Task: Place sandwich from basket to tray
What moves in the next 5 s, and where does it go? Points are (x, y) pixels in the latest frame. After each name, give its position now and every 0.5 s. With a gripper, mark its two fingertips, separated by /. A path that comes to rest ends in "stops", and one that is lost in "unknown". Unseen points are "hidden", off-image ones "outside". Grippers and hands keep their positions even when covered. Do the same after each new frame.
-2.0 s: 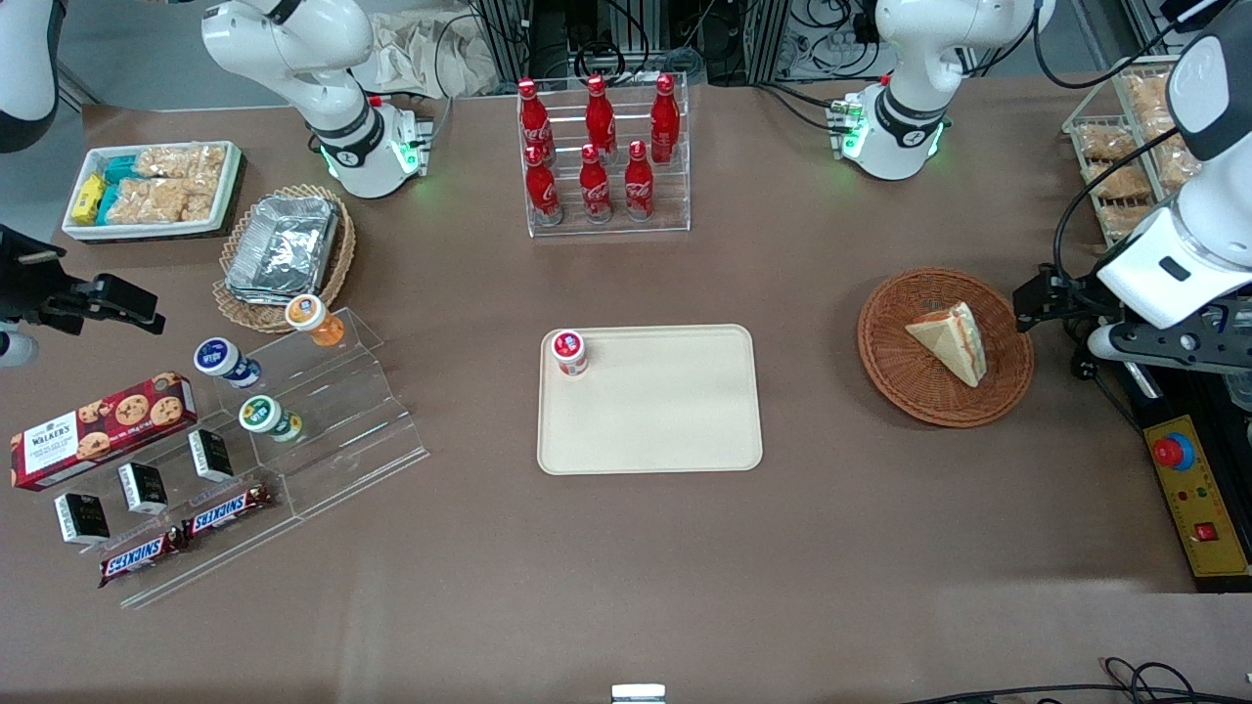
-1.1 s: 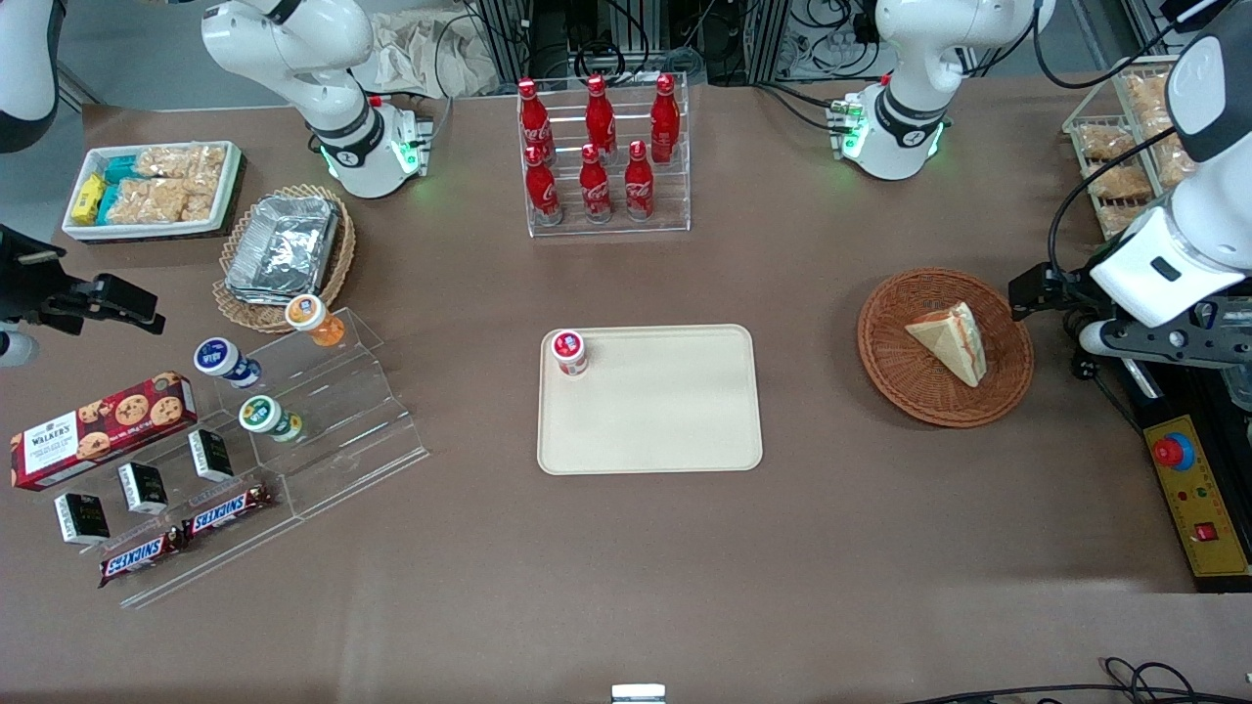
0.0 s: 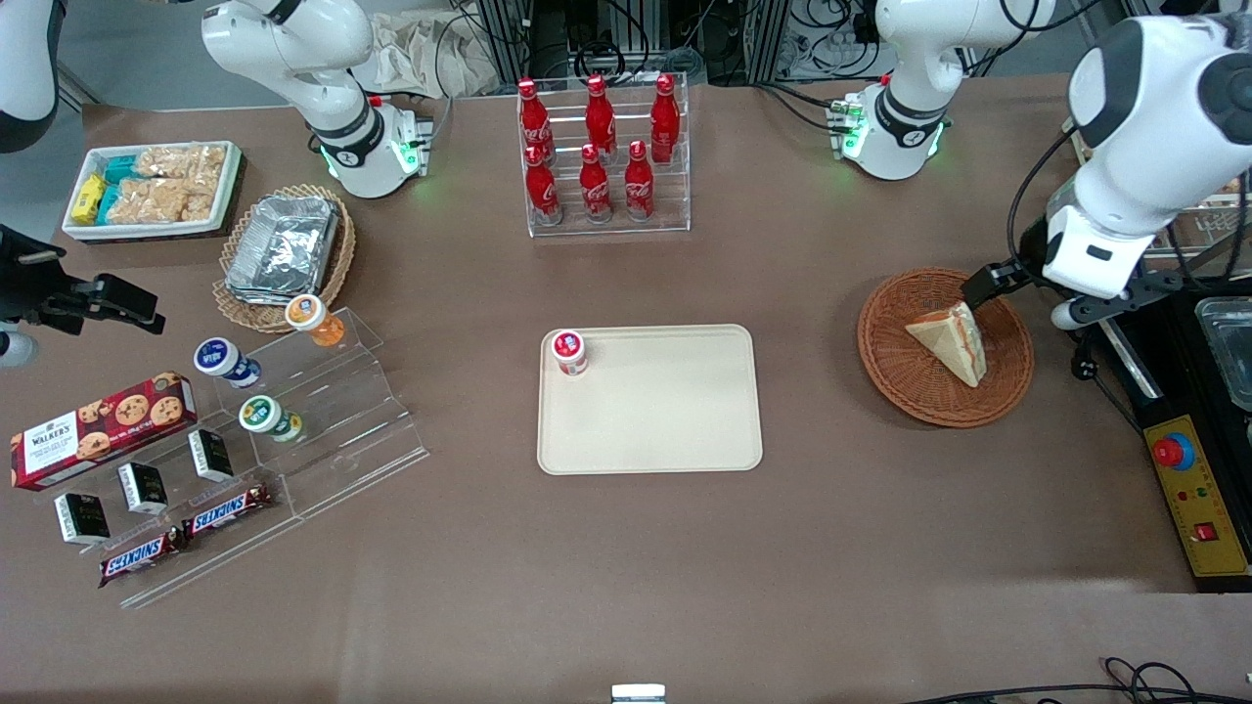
triangular sandwich: (951, 342) (951, 342) (951, 342) (951, 342) (952, 342) (956, 341) (977, 332) (977, 329) (898, 341) (800, 365) (755, 385)
gripper: (972, 306)/(1031, 283) (949, 315)/(992, 282) (940, 329)/(974, 293) (940, 340)/(971, 303) (933, 344)/(959, 313) (943, 336)/(952, 324) (966, 322)/(975, 311) (981, 319)/(992, 307) (888, 324)/(902, 315) (791, 344)/(807, 339) (750, 364)/(765, 361)

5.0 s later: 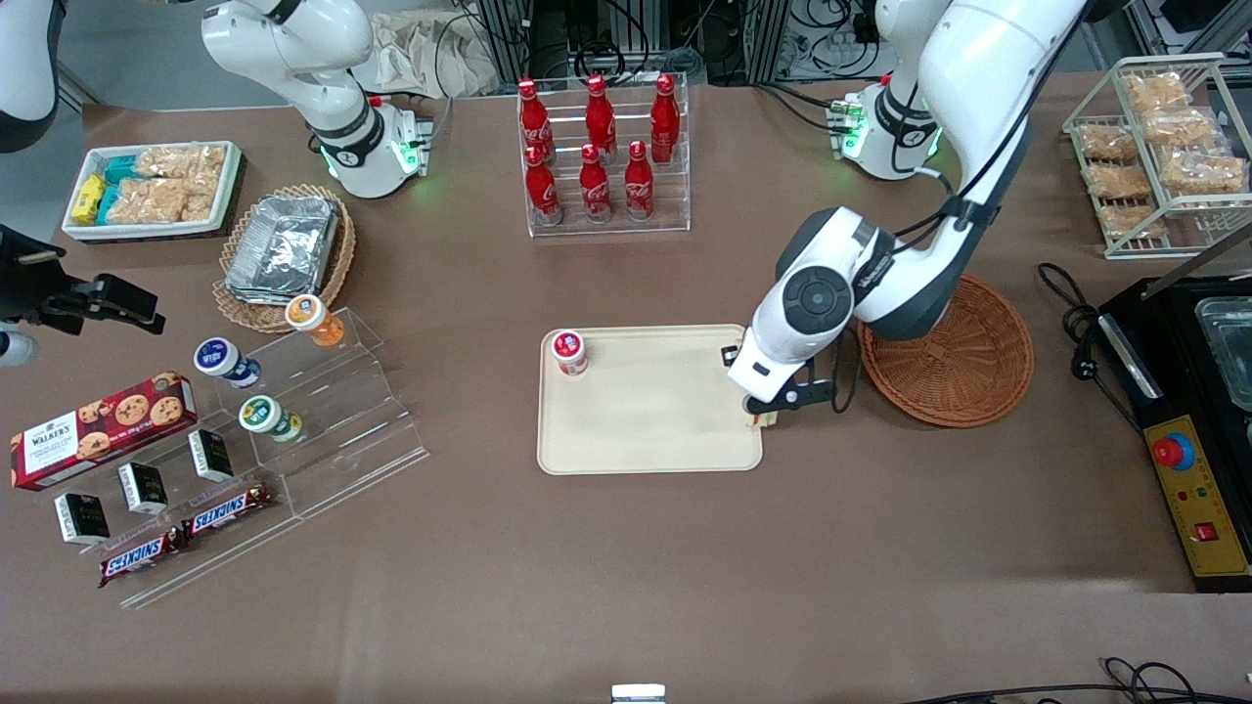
gripper: (751, 363)/(766, 360) (742, 375)/(757, 373) (739, 381)/(754, 379) (728, 381)/(749, 379) (710, 384)/(761, 379) (734, 386)/(789, 377) (789, 369)/(849, 360) (915, 358)/(984, 353) (1026, 335)/(1101, 334) (1085, 316)/(1164, 315) (1098, 314)/(1180, 313)

